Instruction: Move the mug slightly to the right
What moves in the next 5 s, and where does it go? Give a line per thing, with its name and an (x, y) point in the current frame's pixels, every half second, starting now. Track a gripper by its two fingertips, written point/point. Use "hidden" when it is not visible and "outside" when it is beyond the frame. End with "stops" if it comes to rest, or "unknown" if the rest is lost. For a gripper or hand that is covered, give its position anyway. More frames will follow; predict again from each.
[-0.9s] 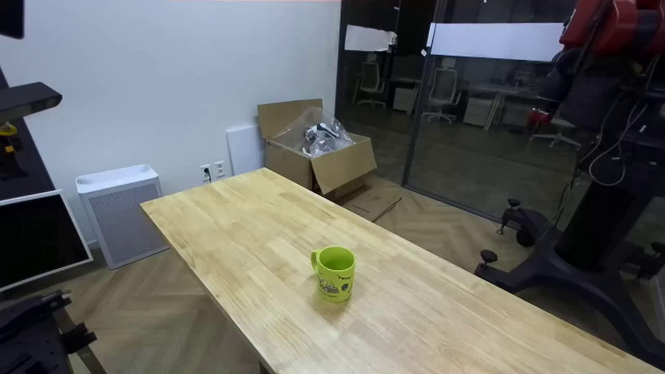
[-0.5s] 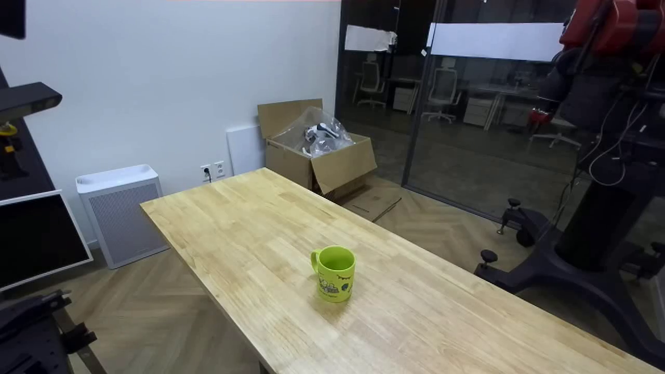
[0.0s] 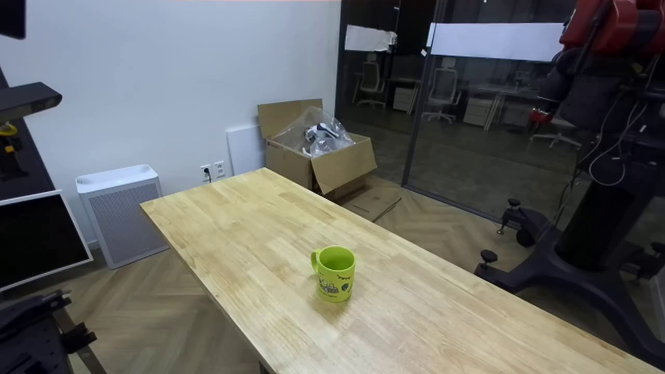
gripper: (3, 30)/(6, 31) (157, 50)/(142, 47) (352, 69)/(317, 57) (369, 74)/(333, 61) (384, 131)/(350, 113) (398, 166)/(366, 148) (370, 179)/(343, 161) (365, 196)/(336, 180) (354, 227)/(327, 209) (349, 254)/(326, 230) (349, 265)/(326, 238)

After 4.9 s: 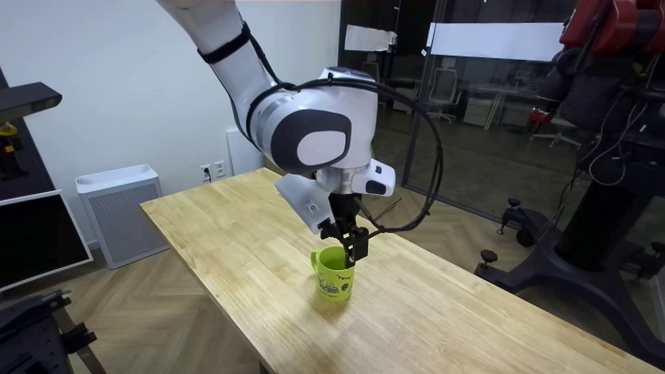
green mug: (335, 274) (335, 274) (335, 274) (335, 274) (335, 274) (336, 273) (351, 292) (376, 306) (382, 308) (379, 309) (379, 313)
gripper: (349, 265)/(326, 238) (358, 276)/(336, 248) (364, 285)/(343, 257) (362, 287)/(344, 264) (353, 282)/(347, 273) (348, 278)/(346, 275) (359, 301)/(356, 297) (392, 324)/(389, 319) (392, 321)/(390, 317) (390, 322)/(388, 318) (389, 327)/(387, 323)

